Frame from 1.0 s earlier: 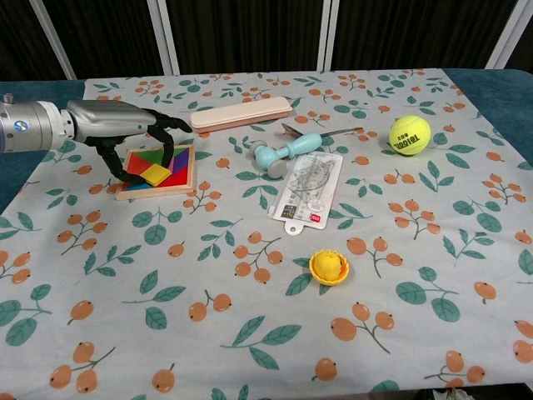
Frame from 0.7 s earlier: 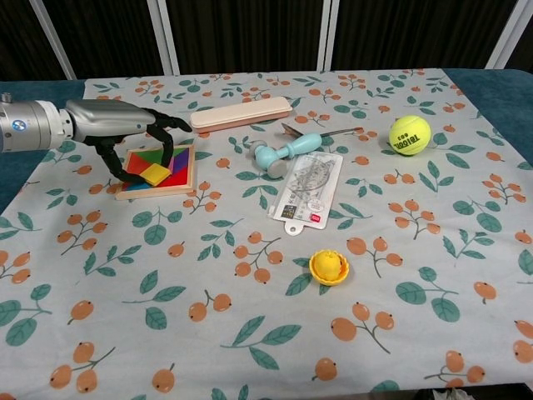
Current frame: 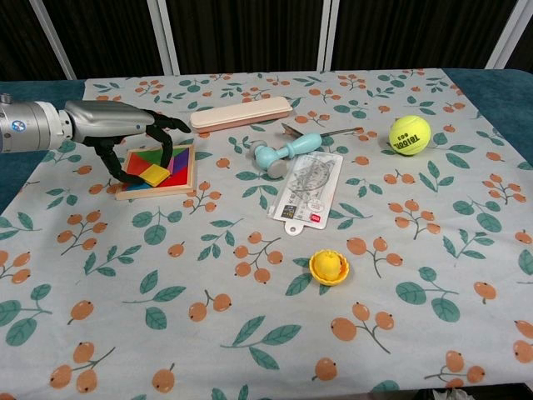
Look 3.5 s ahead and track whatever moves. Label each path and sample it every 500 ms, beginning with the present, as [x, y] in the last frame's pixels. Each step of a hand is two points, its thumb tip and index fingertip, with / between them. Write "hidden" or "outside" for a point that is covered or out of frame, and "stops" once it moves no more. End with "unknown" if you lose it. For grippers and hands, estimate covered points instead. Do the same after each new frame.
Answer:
five-fingered robot hand: [142, 182]/[164, 168] [143, 180]/[165, 167] [146, 181]/[172, 164] [150, 178]/[177, 167] [151, 178]/[175, 172] [145, 180]/[168, 176] [138, 179]/[160, 175] [137, 152]/[169, 137]

